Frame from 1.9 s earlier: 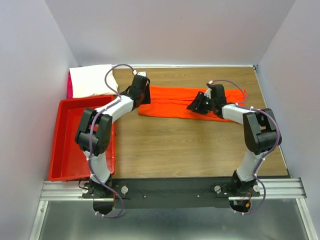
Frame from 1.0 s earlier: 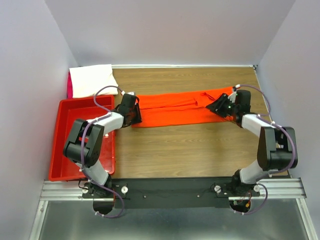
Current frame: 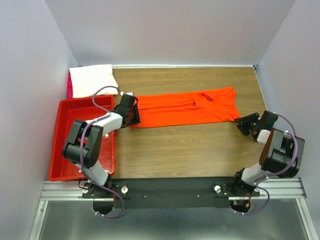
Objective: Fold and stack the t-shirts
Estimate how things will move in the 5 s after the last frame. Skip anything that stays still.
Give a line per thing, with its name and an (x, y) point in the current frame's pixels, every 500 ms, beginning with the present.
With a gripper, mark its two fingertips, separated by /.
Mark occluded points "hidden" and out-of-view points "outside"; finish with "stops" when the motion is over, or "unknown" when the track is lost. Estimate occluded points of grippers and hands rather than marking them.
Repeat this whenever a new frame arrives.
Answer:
robot's left gripper: (133, 121)/(139, 120) (132, 122)/(138, 120) (130, 127)/(138, 125) (130, 121)/(143, 119) (117, 104)/(133, 103) (106, 108)/(125, 107) (107, 108)/(125, 108) (107, 108)/(126, 108) (107, 108)/(126, 108) (108, 109)/(126, 108) (116, 108)/(133, 108)
robot's right gripper: (235, 119)/(238, 125) (240, 120)/(240, 120) (241, 120)/(241, 121) (250, 99)/(254, 105) (213, 95)/(216, 102) (209, 97)/(210, 104) (210, 99)/(210, 103) (211, 100)/(211, 100) (215, 96)/(215, 96) (218, 93)/(218, 93) (214, 88)/(219, 92)

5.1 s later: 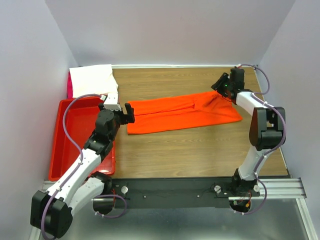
orange t-shirt: (183, 113) (183, 113) (183, 113) (183, 113) (183, 113) (183, 113) (183, 113) (183, 113) (178, 120) (179, 126) (178, 127)
robot's left gripper: (116, 108)/(133, 108) (117, 108)/(134, 108) (117, 108)/(134, 108) (117, 108)/(134, 108) (117, 108)/(134, 108) (117, 109)/(134, 108) (126, 102)/(142, 103) (142, 105)/(152, 106) (144, 130)/(152, 130) (155, 161)/(163, 163) (159, 143)/(168, 143)
robot's right gripper: (212, 86)/(218, 90) (195, 94)/(200, 95) (194, 97)/(198, 98) (193, 98)/(196, 98) (193, 99)/(193, 99) (190, 99)/(190, 99) (192, 95)/(199, 97) (215, 110)/(219, 115) (211, 101)/(215, 105) (197, 92)/(201, 96) (190, 93)/(194, 96)

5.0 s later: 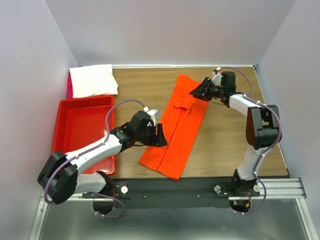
orange t-shirt: (178, 127) (181, 120) (186, 111) (186, 110) (186, 110) (186, 110) (186, 110) (186, 110) (186, 110) (186, 110) (181, 126)
robot's left gripper: (159, 143)/(168, 143) (157, 139)/(166, 140) (153, 140)/(163, 141) (147, 139)/(157, 140) (147, 139)/(157, 140) (147, 140)/(157, 141) (149, 141)/(160, 143) (150, 142)/(156, 143) (150, 144)/(156, 145) (152, 145)/(155, 145) (160, 168)/(160, 168)
robot's right gripper: (190, 93)/(193, 96) (188, 98)/(191, 101) (196, 95)/(201, 97) (189, 137)/(198, 138) (188, 156)/(196, 157) (189, 156)/(195, 157) (190, 156)/(192, 157) (190, 156)/(191, 156) (190, 156)/(191, 156) (190, 156)/(191, 156) (189, 164)/(189, 164)

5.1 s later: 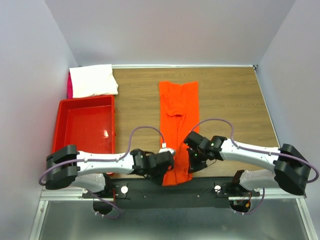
orange t-shirt: (178, 131) (175, 128) (176, 121) (176, 119) (175, 118) stops
robot's left gripper: (162, 184)/(162, 184) (162, 158)/(162, 158) (160, 129)/(160, 129) (158, 124)/(158, 124) (156, 121)/(156, 121) (149, 118)/(159, 118) (168, 134)/(169, 134) (168, 140)/(169, 140) (164, 140)/(166, 140) (160, 131)/(162, 131) (162, 135)/(164, 135)
robot's right gripper: (190, 172)/(190, 172) (195, 152)/(195, 152) (194, 124)/(194, 124) (196, 116)/(196, 116) (194, 115)/(194, 115) (191, 110)/(197, 110) (185, 122)/(185, 123) (181, 123)/(182, 123) (178, 95)/(179, 95) (179, 117)/(180, 117) (176, 115)/(177, 116)

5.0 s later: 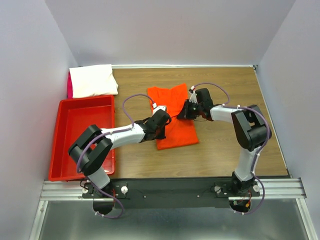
orange t-shirt: (174, 117) (174, 117) (174, 117) (179, 114) (181, 114) stops
robot's left gripper: (162, 135)/(164, 135) (161, 134)/(163, 135) (161, 120)/(163, 119) (153, 114)/(155, 114) (167, 115)/(171, 114) (168, 141)/(171, 140) (168, 138)/(171, 137) (165, 143)/(168, 142) (158, 130)/(171, 129) (154, 135)/(167, 135) (154, 137)/(167, 137)
robot's right gripper: (177, 117)/(178, 117) (170, 102)/(171, 102) (178, 101)/(180, 102) (186, 109)/(187, 111) (189, 114)/(191, 116) (194, 138)/(195, 142) (197, 131)/(198, 135) (197, 136)/(200, 140) (197, 128)/(205, 130) (199, 142)/(208, 143) (201, 142)/(202, 142)

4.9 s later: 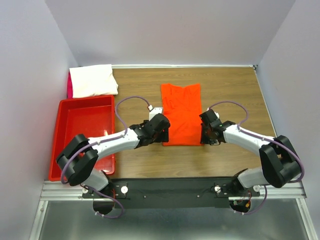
orange t-shirt: (182, 115) (182, 115) (182, 115) (182, 116) (183, 125) (184, 147) (185, 139) (187, 135) (190, 131) (191, 131) (193, 129)
robot's left gripper: (154, 136)/(167, 137) (158, 139)/(168, 139) (159, 142)/(168, 144) (162, 143)/(167, 144) (163, 154)/(163, 154) (163, 171)/(163, 171) (167, 133)/(167, 133) (179, 113)/(179, 113) (179, 109)/(179, 109) (174, 112)/(182, 114) (169, 96)/(181, 98)
robot's right gripper: (201, 142)/(204, 143) (201, 142)/(201, 142) (201, 142)/(201, 142) (201, 142)/(201, 142) (195, 156)/(195, 156) (190, 172)/(190, 172) (203, 148)/(203, 148) (213, 134)/(213, 134) (214, 128)/(214, 128) (213, 131)/(215, 131) (216, 114)/(224, 116)

